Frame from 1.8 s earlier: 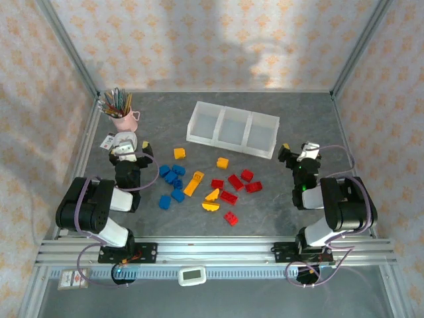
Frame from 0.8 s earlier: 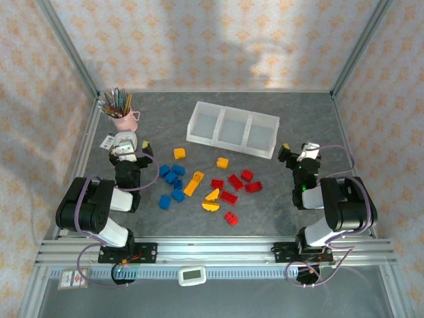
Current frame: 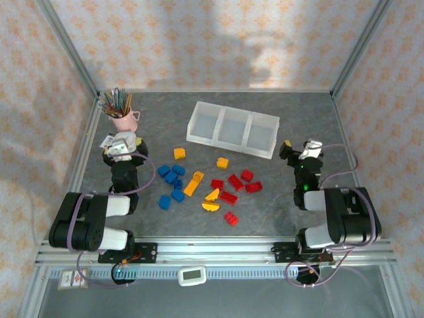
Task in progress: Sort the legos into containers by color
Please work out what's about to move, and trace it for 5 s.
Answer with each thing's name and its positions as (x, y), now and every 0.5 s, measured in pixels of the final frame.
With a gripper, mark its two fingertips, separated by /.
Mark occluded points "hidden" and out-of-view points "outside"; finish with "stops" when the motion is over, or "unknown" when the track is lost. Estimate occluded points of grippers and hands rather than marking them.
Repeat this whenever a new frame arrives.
yellow square brick: (180, 154) (180, 154) (180, 154) (180, 154) hidden (180, 154) hidden hidden hidden hidden (210, 126)
robot's left gripper: (112, 146)/(136, 139) (110, 140)/(130, 129) (122, 151)/(137, 138) (155, 151)/(174, 142) (166, 153)/(186, 148) (171, 152)/(187, 149) (174, 152)/(183, 151) (178, 144)/(187, 143) (192, 118)/(201, 117) (196, 115)/(207, 113) (195, 114)/(207, 112)
robot's right gripper: (289, 142)/(311, 147) (296, 127)/(314, 137) (277, 135)/(293, 146) (238, 151)/(257, 155) (219, 167)/(239, 163) (219, 164)/(239, 160) (219, 164)/(239, 160) (223, 159)/(243, 156) (226, 146)/(247, 146) stops

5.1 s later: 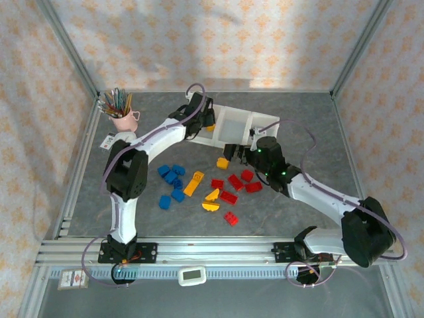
yellow square brick: (223, 163) (223, 163) (223, 163) hidden hidden hidden hidden hidden (212, 118) stops
robot's left gripper: (196, 117)/(209, 115) (206, 145)/(222, 144) (211, 158)/(227, 158) (215, 158)/(230, 159) (219, 160)/(231, 161) (217, 156)/(227, 157) (206, 121)/(216, 120) (204, 111)/(213, 108) (200, 110)/(212, 106) (192, 117)/(206, 112) (186, 157)/(202, 155)
robot's right gripper: (227, 146)/(247, 146) (233, 163)/(253, 163) (240, 169)/(259, 171) (240, 169)/(259, 171) (240, 169)/(259, 171) (238, 167)/(257, 169) (238, 150)/(257, 152) (237, 143)/(256, 146) (235, 140)/(255, 143) (231, 148)/(251, 149) (222, 173)/(241, 170)

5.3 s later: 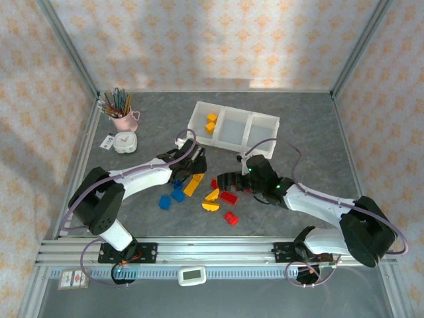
small yellow brick: (198, 176) (198, 176) (198, 176) hidden hidden hidden hidden hidden hidden (204, 123) (204, 123)
robot's left gripper: (184, 164)/(201, 162) (188, 167)/(205, 166) (193, 170)/(207, 170) (196, 174)/(206, 175) (197, 169)/(204, 170) (198, 123)/(205, 122) (197, 117)/(205, 115) (194, 116)/(206, 114) (187, 141)/(200, 140) (184, 173)/(197, 173) (186, 180)/(199, 181)
robot's right gripper: (219, 179)/(238, 175) (219, 178)/(238, 175) (220, 178)/(239, 175) (220, 178)/(239, 175) (221, 172)/(241, 170) (230, 150)/(249, 152) (231, 148)/(250, 150) (232, 145)/(252, 147) (227, 159)/(247, 159) (221, 181)/(240, 178) (221, 184)/(240, 180)

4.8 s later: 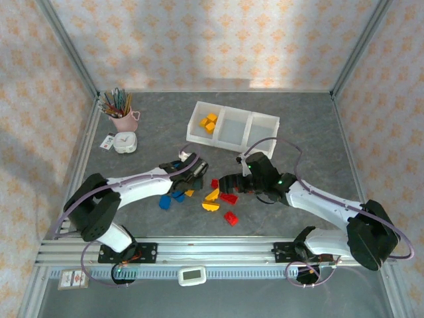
long yellow brick: (191, 187) (192, 189) (193, 191) (193, 191) (195, 180) (200, 133) hidden (198, 130) stops
robot's left gripper: (185, 179)/(198, 180) (189, 182)/(202, 184) (191, 183)/(200, 184) (192, 183)/(199, 184) (191, 171)/(199, 171) (193, 127)/(200, 125) (192, 114)/(202, 111) (188, 120)/(199, 118) (189, 153)/(201, 152) (199, 183)/(214, 185) (207, 189)/(219, 193)
robot's right gripper: (221, 184)/(240, 180) (221, 184)/(240, 180) (220, 184)/(240, 180) (220, 184)/(240, 180) (223, 168)/(242, 167) (228, 148)/(247, 150) (227, 146)/(246, 148) (226, 147)/(245, 149) (224, 166)/(243, 165) (232, 182)/(252, 182) (233, 184)/(253, 184)

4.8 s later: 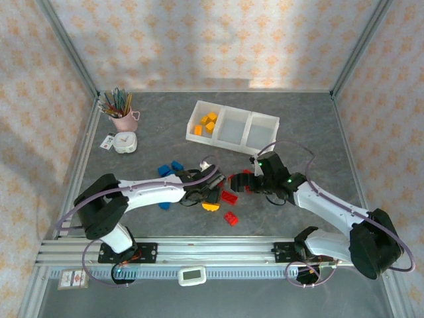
robot's left gripper: (203, 190)/(216, 193) (208, 189)/(218, 193) (210, 191)/(217, 194) (207, 188)/(212, 189) (194, 153)/(199, 153) (199, 112)/(203, 111) (198, 109)/(207, 107) (194, 120)/(206, 119) (189, 162)/(201, 162) (189, 192)/(204, 193) (198, 197)/(215, 201)
robot's right gripper: (233, 183)/(252, 183) (233, 184)/(252, 184) (233, 183)/(252, 183) (231, 183)/(250, 183) (227, 166)/(246, 166) (230, 146)/(250, 149) (229, 144)/(249, 147) (228, 147)/(248, 149) (221, 168)/(241, 167) (224, 187)/(243, 186) (227, 189)/(245, 188)

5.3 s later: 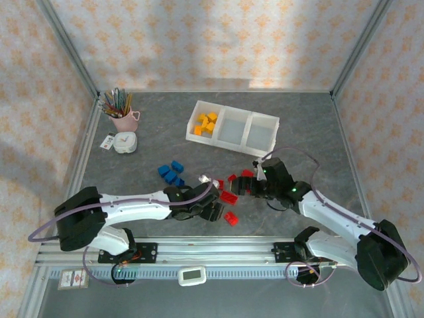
robot's left gripper: (201, 201)/(219, 208) (206, 201)/(221, 210) (208, 203)/(216, 208) (206, 200)/(211, 202) (198, 163)/(202, 163) (198, 114)/(202, 113) (192, 116)/(204, 114) (178, 161)/(195, 157) (169, 181)/(190, 174) stops
robot's right gripper: (233, 186)/(251, 187) (234, 186)/(252, 188) (234, 186)/(252, 188) (234, 185)/(252, 187) (228, 174)/(245, 176) (222, 150)/(241, 152) (222, 146)/(242, 147) (213, 165)/(234, 159) (204, 181)/(222, 173) (207, 187)/(222, 178) (213, 184)/(220, 179)

